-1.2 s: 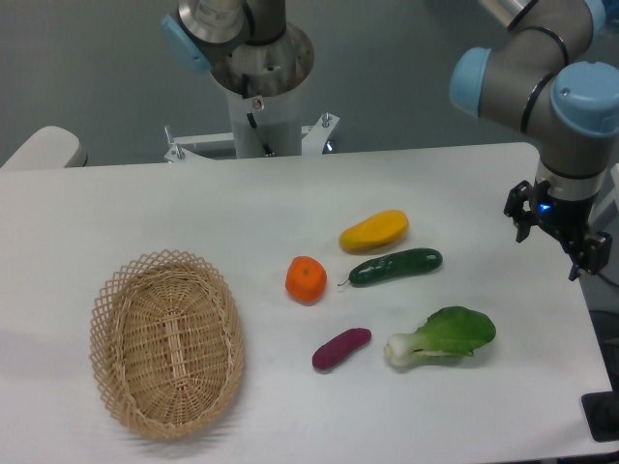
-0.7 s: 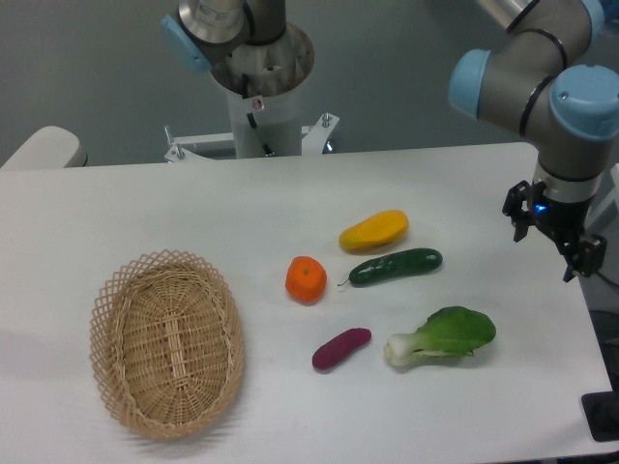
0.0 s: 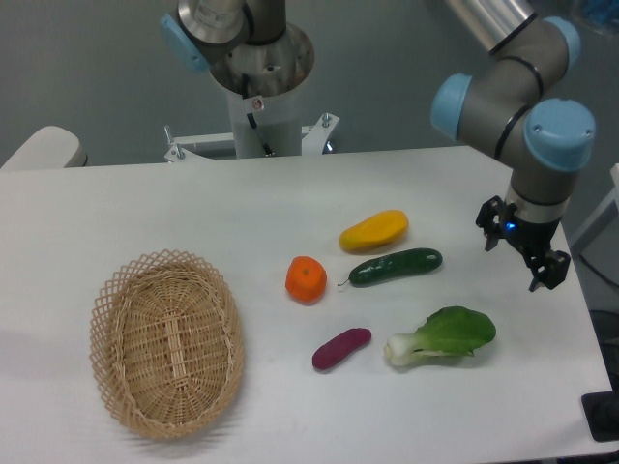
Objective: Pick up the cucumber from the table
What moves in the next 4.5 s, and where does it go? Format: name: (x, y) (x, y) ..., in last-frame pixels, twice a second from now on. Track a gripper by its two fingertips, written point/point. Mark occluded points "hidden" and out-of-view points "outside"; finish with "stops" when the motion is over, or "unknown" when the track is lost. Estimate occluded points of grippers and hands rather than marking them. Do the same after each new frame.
dark green cucumber: (396, 267) (396, 267) (396, 267) (396, 267) (396, 267) (397, 269) (401, 271) (386, 279) (353, 293) (323, 304)
gripper: (532, 285)/(491, 248) (499, 291)/(467, 253) (463, 281)/(438, 241) (438, 276)/(415, 236) (427, 283)/(406, 242) (419, 279)/(401, 245) (415, 268)/(412, 261) (434, 266)/(430, 260) (402, 285)/(396, 278) (341, 298)/(335, 291)

